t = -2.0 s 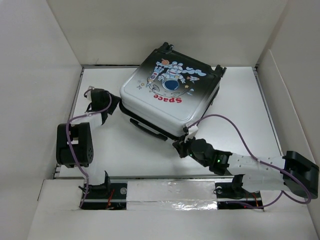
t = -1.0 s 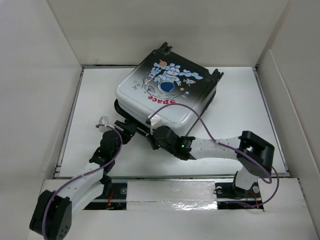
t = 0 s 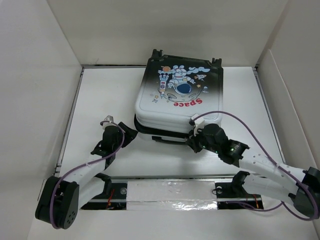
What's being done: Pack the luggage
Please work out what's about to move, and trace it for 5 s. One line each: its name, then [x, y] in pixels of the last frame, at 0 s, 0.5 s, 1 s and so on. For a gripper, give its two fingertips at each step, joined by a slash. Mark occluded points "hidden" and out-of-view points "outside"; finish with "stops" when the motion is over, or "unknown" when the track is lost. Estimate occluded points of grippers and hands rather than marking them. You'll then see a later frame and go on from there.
space-print suitcase: [179, 97] [182, 97] [181, 95] [184, 94] [184, 95] [188, 96] [196, 97] [199, 115] [207, 116] stops
robot's left gripper: [130, 136]/[137, 131] [131, 130]/[137, 127] [133, 129]/[141, 126] [142, 124]/[145, 123] [133, 122]/[134, 121] [141, 123]/[143, 123] [147, 122]/[149, 122] [132, 121]/[140, 115] [148, 90]/[160, 82] [158, 80]/[167, 73] [162, 74]/[167, 69]
robot's right gripper: [186, 141]/[186, 141] [189, 139]/[189, 139] [187, 139]/[187, 139] [189, 138]/[189, 138] [202, 138]/[202, 138] [179, 140]/[179, 140] [150, 133]/[150, 133] [166, 161]/[166, 161] [190, 168]/[190, 168] [188, 167]/[188, 167] [189, 165]/[189, 165]

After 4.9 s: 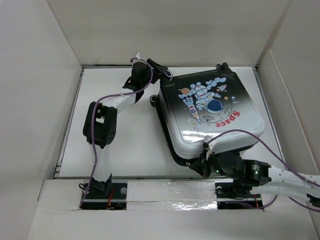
space-print suitcase: [209, 116] [201, 110] [204, 93] [206, 91] stops
robot's left gripper: [162, 74]/[167, 69] [132, 85]/[134, 82] [132, 104]/[133, 103] [174, 126]/[175, 126] [182, 125]/[184, 125] [177, 126]/[178, 126] [179, 129]/[180, 129] [180, 128]/[181, 128] [181, 129]/[183, 129] [184, 130]/[185, 130] [191, 131]/[192, 131]
robot's right gripper: [189, 165]/[189, 165] [190, 153]/[190, 153] [203, 129]/[203, 129] [209, 137]/[209, 137] [209, 138]/[216, 137] [211, 132]/[221, 131] [207, 136]/[215, 133] [206, 140]/[213, 138] [205, 138]/[211, 136] [208, 136]/[209, 136] [204, 142]/[205, 141]

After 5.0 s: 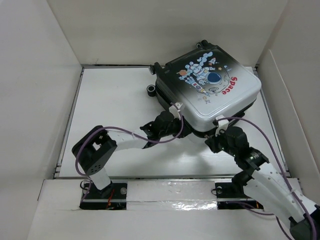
robot's left gripper: [191, 131]/[192, 131] [194, 131]/[195, 132] [152, 106]/[162, 101] [152, 75]/[162, 66] [155, 72]/[164, 63] [155, 67]/[158, 62] [155, 68]/[160, 61] [155, 67]/[161, 61] [155, 69]/[161, 63] [159, 72]/[165, 65] [154, 74]/[156, 68]
robot's right gripper: [204, 142]/[205, 141] [196, 140]/[197, 140] [189, 143]/[190, 142] [187, 144]/[188, 143] [186, 145]/[187, 144] [186, 145]/[188, 144] [188, 145]/[189, 145] [188, 145]/[190, 144] [188, 145]/[189, 144] [187, 145]/[188, 144] [190, 146]/[191, 145]

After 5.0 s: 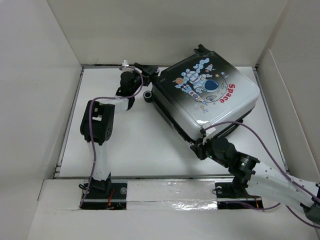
space-print suitcase: [204, 97] [190, 94] [205, 96] [210, 97] [216, 103] [219, 105] [219, 105] [220, 105] [209, 102] [179, 93] [173, 93]
robot's left gripper: [153, 74]/[156, 68] [129, 97]/[131, 92] [155, 111]/[159, 108] [182, 140]/[183, 140] [144, 95]/[153, 90] [159, 81]/[166, 79] [160, 77]/[170, 77] [164, 76]/[172, 77] [153, 82]/[160, 81] [127, 104]/[134, 101] [145, 122]/[153, 123]
robot's right gripper: [190, 146]/[191, 145] [188, 141]/[189, 140] [177, 135]/[178, 134] [172, 133]/[173, 132] [189, 148]/[189, 147] [195, 153]/[196, 152] [194, 152]/[195, 151] [194, 152]/[195, 151] [196, 149]/[196, 148] [197, 131]/[198, 130] [193, 139]/[194, 138]

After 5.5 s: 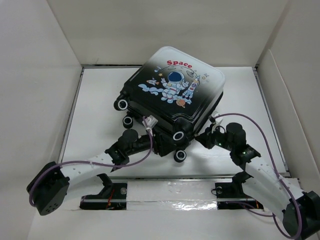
space-print suitcase: [173, 95] [176, 95] [182, 95] [183, 91] [180, 91] [180, 93] [180, 93] [183, 92] [186, 89] stops
robot's left gripper: [170, 139]/[177, 146] [191, 137]/[196, 144] [200, 136]/[203, 143] [196, 134]/[199, 137] [172, 129]/[182, 133] [124, 121]/[130, 118] [167, 133]/[173, 134] [188, 127]/[193, 129] [178, 117]/[192, 122] [135, 106]/[150, 104] [124, 91]/[140, 93]
robot's right gripper: [196, 136]/[197, 135] [198, 137]/[199, 137] [201, 145]/[203, 144] [188, 136]/[189, 136] [185, 137]/[186, 136] [188, 141]/[189, 141] [186, 143]/[187, 142] [189, 138]/[190, 138] [187, 132]/[188, 132] [182, 135]/[183, 135] [180, 136]/[181, 136]

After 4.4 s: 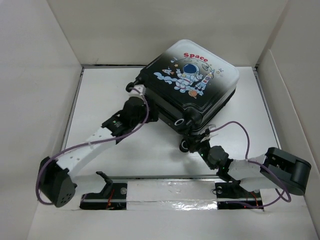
space-print suitcase: [187, 88] [187, 89] [188, 90] [188, 90] [193, 91] [203, 93] [201, 93] [201, 92] [202, 92] [202, 92] [197, 89]
robot's left gripper: [144, 113]/[158, 113] [123, 90]/[139, 90] [123, 86]/[139, 89] [126, 84]/[138, 88] [132, 90]/[145, 93] [181, 132]/[183, 133] [191, 131]/[193, 132] [131, 92]/[148, 88] [139, 87]/[156, 88] [145, 87]/[157, 89] [146, 91]/[157, 92]
robot's right gripper: [183, 135]/[184, 134] [180, 136]/[181, 136] [178, 137]/[179, 137] [178, 137]/[179, 136] [187, 137]/[188, 137] [202, 136]/[203, 135] [193, 135]/[194, 135] [193, 140]/[207, 135] [208, 136]/[223, 133] [240, 95]/[243, 96] [245, 91]/[256, 99]

